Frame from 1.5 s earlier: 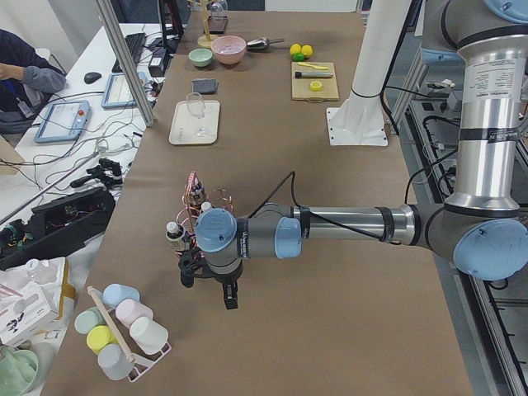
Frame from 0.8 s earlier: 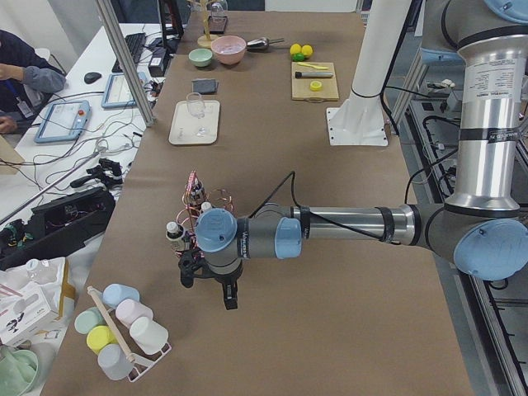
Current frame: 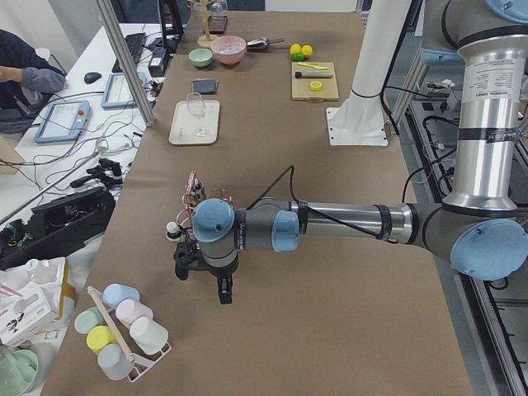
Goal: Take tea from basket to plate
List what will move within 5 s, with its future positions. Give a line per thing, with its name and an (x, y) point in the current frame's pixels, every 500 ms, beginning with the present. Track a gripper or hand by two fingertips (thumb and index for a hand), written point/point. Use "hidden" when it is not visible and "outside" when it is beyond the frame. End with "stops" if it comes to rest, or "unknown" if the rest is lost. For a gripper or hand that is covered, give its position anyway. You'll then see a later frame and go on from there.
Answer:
person's hand: (16, 71)/(22, 78) (16, 71)/(22, 79) (16, 72)/(22, 79) (16, 72)/(22, 79) (16, 72)/(22, 80) (16, 73)/(22, 80) (16, 73)/(22, 80) (16, 73)/(21, 80) (11, 59)/(12, 59) (4, 45)/(3, 37) (3, 39)/(0, 30)
robot's left gripper: (227, 297)/(227, 266) (220, 284)/(223, 253) (194, 258)/(210, 232) (178, 233)/(207, 218) (176, 216)/(209, 212) (175, 202)/(206, 202) (173, 198)/(203, 198) (173, 192)/(203, 192) (178, 191)/(207, 190) (180, 188)/(206, 188) (191, 191)/(198, 191)

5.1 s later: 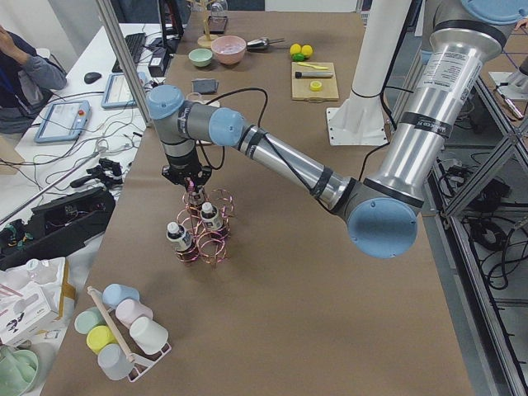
copper wire basket: (204, 225) (209, 210) (215, 195) (222, 179) (233, 158) (243, 138) (252, 123) (260, 113) (267, 109) (274, 107) (274, 108)
tea bottle with white cap: (198, 202) (201, 188) (204, 173) (209, 158) (220, 138) (230, 119) (240, 105) (250, 95) (257, 91) (263, 91) (264, 91)
tea bottle with white cap: (182, 241) (188, 226) (195, 210) (203, 193) (216, 172) (229, 151) (239, 135) (246, 123) (254, 119) (262, 118) (263, 118)
tea bottle with white cap: (213, 221) (219, 205) (225, 189) (232, 172) (242, 152) (253, 133) (261, 119) (269, 109) (276, 105) (283, 104) (283, 104)
person's hand: (2, 38)/(0, 29) (3, 40)/(0, 30) (3, 42)/(1, 32) (4, 45)/(1, 36) (4, 53)/(0, 45) (5, 60)/(0, 54) (5, 64)/(0, 59) stops
robot's left gripper: (190, 191)/(197, 191) (191, 180)/(198, 180) (195, 159)/(202, 160) (204, 134)/(211, 136) (214, 115)/(221, 116) (229, 97)/(235, 97) (245, 81)/(250, 82) (253, 71)/(258, 72) (263, 70)/(268, 71) (268, 72)/(273, 73) (269, 73)/(274, 73)
robot's right gripper: outside outside outside (261, 3)/outside (248, 13)/(249, 7) (243, 25)/(242, 20) (240, 29)/(236, 26) (237, 35)/(230, 31) (236, 40)/(227, 35) (238, 45)/(228, 40) (249, 61)/(237, 55)

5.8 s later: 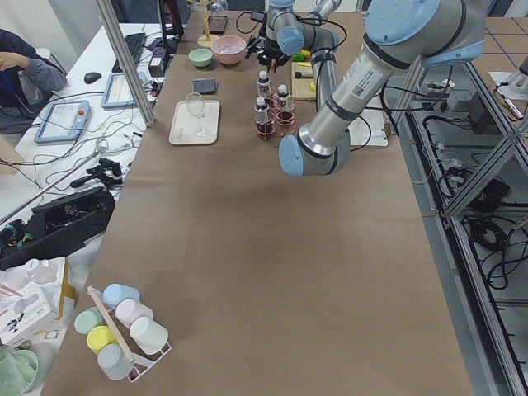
tea bottle with white cap: (265, 91) (265, 91) (265, 91) (265, 91) (265, 91) (265, 91) (266, 89) (267, 87) (269, 84) (270, 81) (264, 74)
robot's right gripper: (259, 64)/(246, 59) (263, 66)/(250, 61) (267, 69)/(253, 64) (269, 72)/(254, 67) (268, 74)/(254, 69) (270, 78)/(256, 73) (270, 80)/(257, 75) (266, 79)/(260, 77) (272, 69)/(266, 67) stops

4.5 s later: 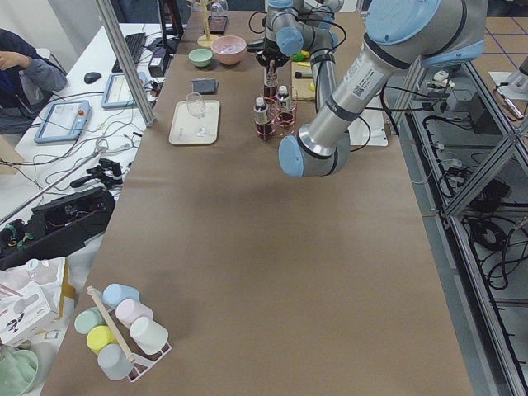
copper wire basket: (275, 108) (274, 108) (274, 108) (273, 108) (273, 108) (273, 108) (272, 108) (272, 107) (268, 109) (248, 120) (228, 130)
tea bottle with white cap: (271, 82) (264, 75) (258, 68) (251, 60) (241, 51) (230, 45) (217, 57) (203, 69) (192, 80) (194, 87) (195, 93)
tea bottle with white cap: (262, 118) (263, 118) (264, 119) (264, 119) (264, 119) (264, 119) (263, 119) (262, 119) (257, 122) (236, 133) (215, 145)
tea bottle with white cap: (284, 106) (283, 105) (282, 104) (281, 103) (281, 103) (281, 103) (281, 103) (280, 103) (276, 105) (257, 115) (237, 126)
robot's left gripper: (268, 74)/(273, 74) (268, 74)/(273, 74) (268, 74)/(273, 74) (268, 74)/(273, 74) (268, 74)/(273, 74) (268, 75)/(273, 75) (268, 75)/(273, 75) (268, 75)/(273, 75) (258, 72)/(263, 73) (244, 69)/(249, 69) (222, 82)/(228, 82)
robot's right gripper: (273, 68)/(267, 66) (272, 68)/(265, 65) (263, 58)/(257, 55) (253, 38)/(247, 36) (245, 22)/(239, 20) (228, 24)/(224, 21) (213, 32)/(209, 29) (196, 45)/(193, 42) (188, 64)/(185, 61) (189, 75)/(186, 72) (193, 82)/(190, 79)

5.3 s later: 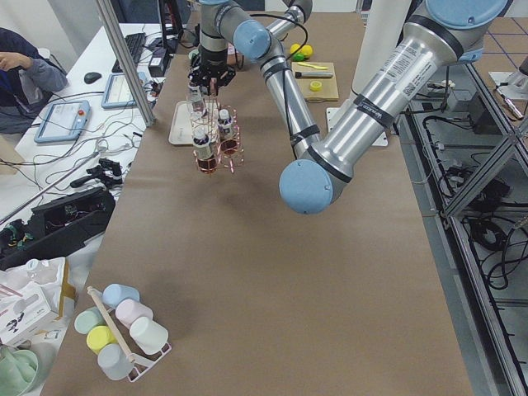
copper wire basket: (217, 136) (213, 159) (211, 182) (221, 202) (216, 211) (211, 219) (211, 218) (206, 215) stops
tea bottle with white cap: (204, 151) (202, 177) (200, 203) (208, 222) (197, 229) (188, 235) (188, 235) (191, 234) stops
tea bottle with white cap: (227, 131) (224, 153) (222, 175) (232, 195) (226, 206) (221, 215) (223, 216) (220, 210) stops
person's hand: (5, 64)/(0, 60) (5, 64)/(0, 62) (5, 65)/(0, 63) (5, 67)/(0, 65) (11, 69)/(12, 72) (16, 71)/(21, 78) stops
robot's left gripper: (209, 95)/(216, 95) (198, 123)/(205, 121) (199, 146)/(206, 145) (202, 168)/(209, 168) (194, 181)/(201, 182) (192, 187)/(198, 189) (192, 188)/(199, 189) (191, 184)/(199, 185) (192, 184)/(199, 184) (192, 183)/(200, 183) (183, 180)/(208, 179)
robot's right gripper: (192, 82)/(189, 78) (195, 80)/(188, 71) (213, 58)/(205, 48) (229, 36)/(224, 28) (242, 24)/(239, 15) outside (270, 0)/outside (270, 4)/outside stops

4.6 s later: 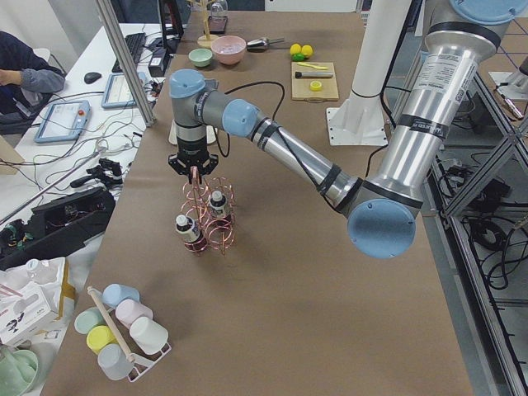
robot's left gripper: (191, 183)/(200, 183) (182, 179)/(210, 179) (182, 177)/(211, 173) (178, 183)/(205, 170) (177, 202)/(196, 180) (185, 244)/(197, 215) (183, 270)/(194, 240) (186, 280)/(197, 250) (192, 285)/(203, 255) (195, 289)/(206, 259) (196, 290)/(207, 260)

